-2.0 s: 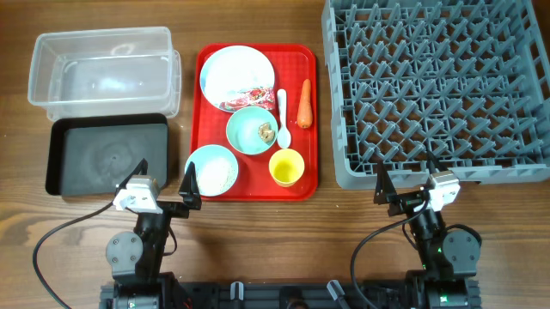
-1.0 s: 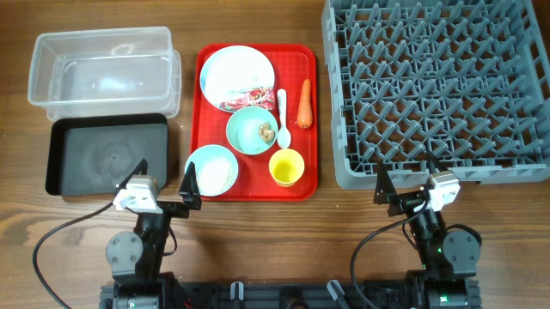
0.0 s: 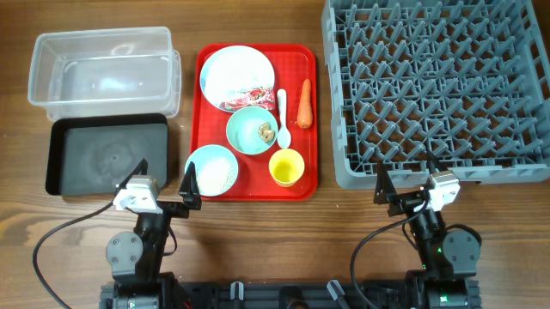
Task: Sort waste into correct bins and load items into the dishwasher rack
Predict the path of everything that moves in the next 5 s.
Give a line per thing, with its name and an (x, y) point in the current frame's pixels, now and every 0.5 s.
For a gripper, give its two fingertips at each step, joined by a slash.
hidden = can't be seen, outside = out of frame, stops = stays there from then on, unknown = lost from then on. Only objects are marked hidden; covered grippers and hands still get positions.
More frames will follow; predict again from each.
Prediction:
crumpled white napkin: (233, 75) (233, 75) (233, 75) (233, 75) (233, 75) (233, 75) (233, 75) (233, 75) (238, 79) (205, 79) (162, 78)
robot's left gripper: (146, 161)/(190, 163) (146, 161)/(190, 163) (146, 161)/(190, 163) (145, 160)/(190, 162) (141, 142)/(186, 145) (146, 68)/(189, 61) (210, 67)/(250, 68) (226, 77)/(258, 89) (240, 84)/(249, 88) (235, 76)/(235, 76) (138, 43)/(138, 43)
robot's right gripper: (381, 161)/(426, 152) (381, 161)/(426, 152) (381, 161)/(426, 152) (386, 157)/(433, 148) (417, 150)/(473, 139) (402, 71)/(457, 57) (374, 64)/(417, 62) (370, 71)/(410, 76) stops

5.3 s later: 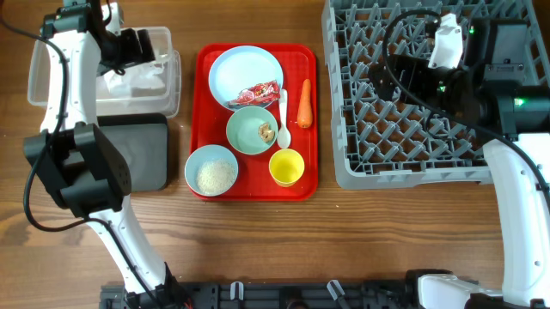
red wrapper: (257, 94) (257, 94) (257, 94) (256, 93) (256, 92) (255, 93) (255, 93) (253, 93) (245, 90) (200, 72) (142, 57)
robot's left gripper: (116, 65)/(154, 55) (112, 51)/(150, 42) (228, 61)/(259, 79) (241, 84)/(269, 101) (249, 85)/(264, 94) (255, 87)/(255, 87) (252, 77)/(278, 93) (250, 76)/(273, 92) (259, 85)/(259, 85) (214, 30)/(214, 30) (113, 65)/(145, 47)

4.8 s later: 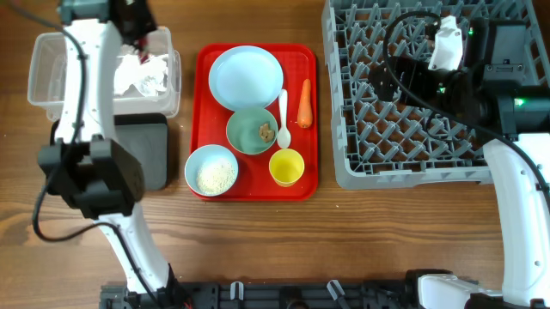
red wrapper: (143, 48) (140, 71) (139, 76) stops
light blue bowl: (211, 170) (211, 170) (211, 170) (211, 170) (211, 170) (211, 170) (207, 165) (187, 150) (120, 135) (101, 137) (106, 128)
white rice: (215, 176) (215, 176) (215, 176) (215, 176) (215, 176) (215, 176) (211, 172) (189, 157) (116, 141) (97, 157) (107, 167)
robot's left gripper: (136, 31)/(136, 31) (118, 64)/(153, 44) (203, 73)/(243, 74) (224, 127)/(261, 130) (221, 162)/(253, 159) (233, 174)/(241, 173) (235, 176)/(235, 176) (218, 149)/(218, 149) (124, 114)/(125, 114) (99, 123)/(99, 123) (95, 115)/(95, 115)

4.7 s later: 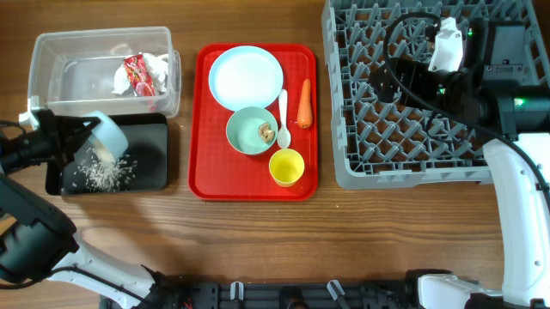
light blue bowl: (106, 136) (106, 124) (106, 118) (106, 116) (161, 124) (220, 139) (217, 161) (219, 169) stops
robot's left gripper: (100, 120)/(100, 120) (92, 110)/(92, 110) (89, 104)/(88, 104) (87, 102)/(87, 102) (140, 86)/(140, 86) (238, 134)/(238, 134) (241, 169)/(241, 169) (242, 170)/(243, 170) (238, 166)/(250, 166) (252, 119)/(267, 122) (259, 117)/(272, 121)

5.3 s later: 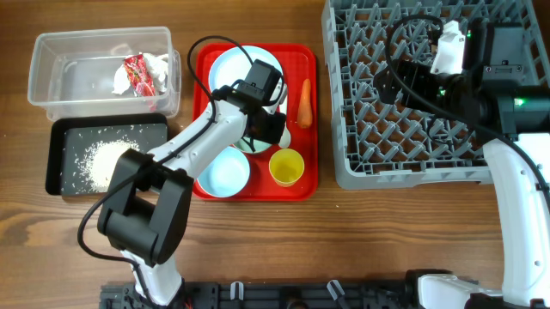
green bowl: (252, 130) (254, 129) (249, 121) (210, 111) (129, 149) (104, 136) (88, 130) (125, 114) (197, 91) (208, 107) (218, 123)
brown food scrap: hidden hidden hidden hidden (130, 159) hidden (88, 157) hidden hidden hidden (95, 181)
robot's left gripper: (268, 129)/(280, 133) (277, 130)/(288, 134) (279, 128)/(279, 128) (247, 97)/(247, 97) (137, 132)/(137, 132) (103, 122)/(103, 122) (72, 113)/(72, 113) (68, 109)/(68, 109) (216, 90)/(216, 90) (250, 124)/(250, 125) (254, 129)/(267, 131)

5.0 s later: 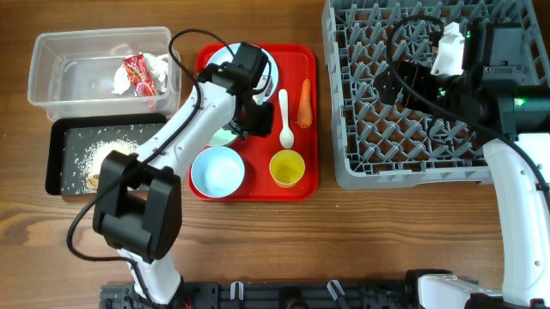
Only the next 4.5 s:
yellow cup: (286, 167) (294, 158) (301, 149) (305, 124) (303, 75) (306, 65) (322, 58) (379, 93) (412, 131) (399, 148)
robot's left gripper: (254, 129)/(267, 131) (272, 145)/(293, 149) (274, 161)/(274, 161) (290, 93)/(290, 93) (293, 70)/(293, 70) (298, 70)/(298, 70) (298, 72)/(297, 69) (299, 69)/(296, 72) (258, 100)/(275, 94) (242, 104)/(266, 102)
robot's right gripper: (376, 81)/(418, 91) (376, 81)/(418, 91) (376, 82)/(418, 92) (356, 78)/(391, 76) (319, 92)/(335, 60) (306, 82)/(314, 59) (315, 74)/(323, 57) (395, 94)/(420, 97) (405, 129)/(434, 136) (388, 138)/(424, 144)

